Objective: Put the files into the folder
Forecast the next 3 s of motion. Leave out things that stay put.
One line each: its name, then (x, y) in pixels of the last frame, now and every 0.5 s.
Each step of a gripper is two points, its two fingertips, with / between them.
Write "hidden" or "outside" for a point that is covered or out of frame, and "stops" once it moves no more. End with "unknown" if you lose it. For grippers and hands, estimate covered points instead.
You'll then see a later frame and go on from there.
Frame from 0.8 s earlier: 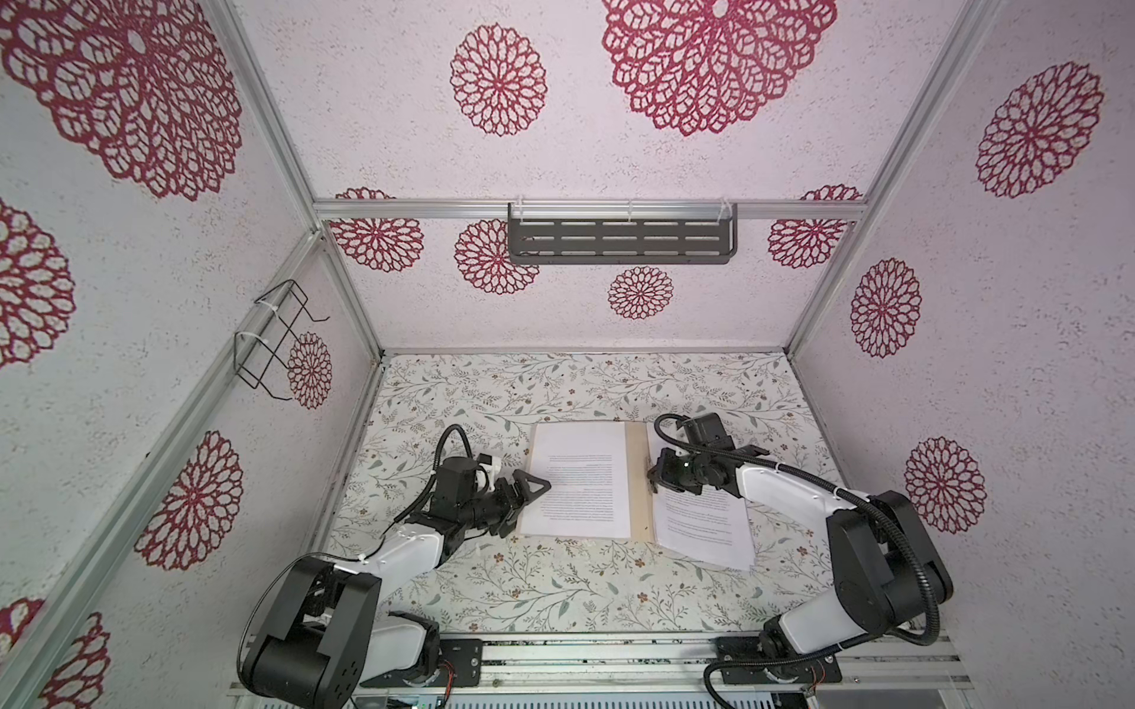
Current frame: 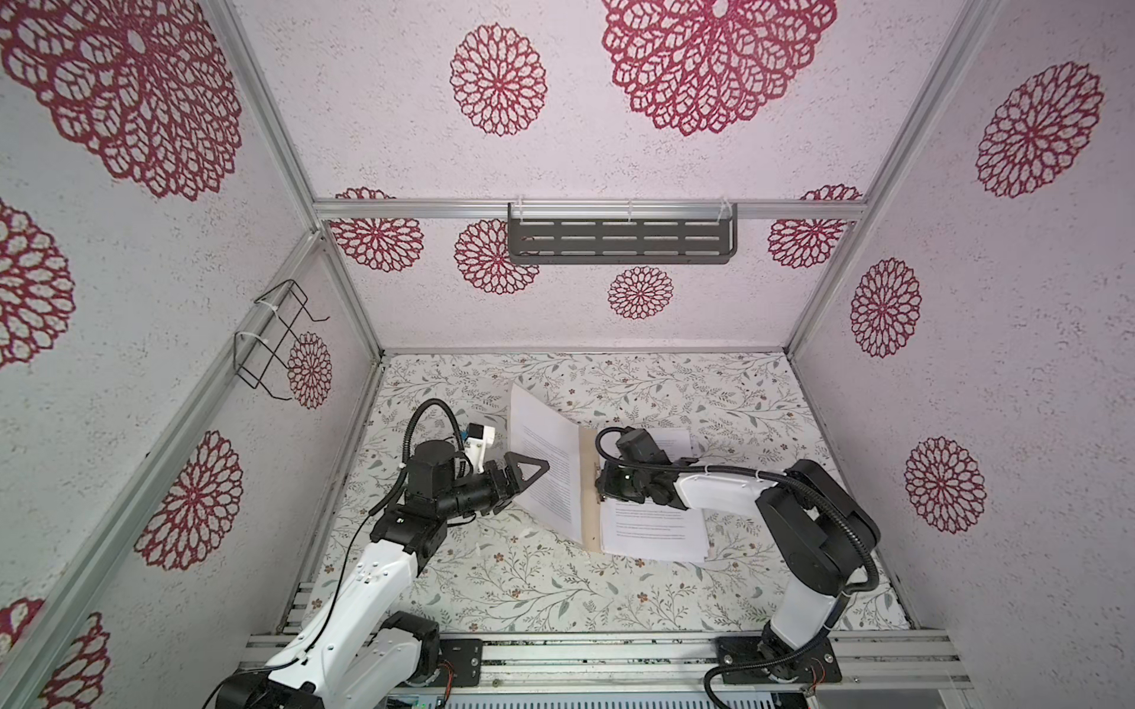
tan folder with papers: (599, 480) (570, 480) (578, 479) (599, 484) stops
left gripper: (550, 464)/(537, 477) (555, 457)/(547, 467) (584, 459)/(576, 466) (655, 473)/(646, 479) (524, 434)/(514, 435) (425, 458)/(414, 446) (417, 461)/(404, 445)
right gripper: (598, 482)/(599, 498) (565, 469)/(571, 482) (613, 422)/(620, 438) (688, 419)/(691, 443) (720, 440)/(718, 464) (744, 454)/(734, 474) (743, 457)/(732, 475)

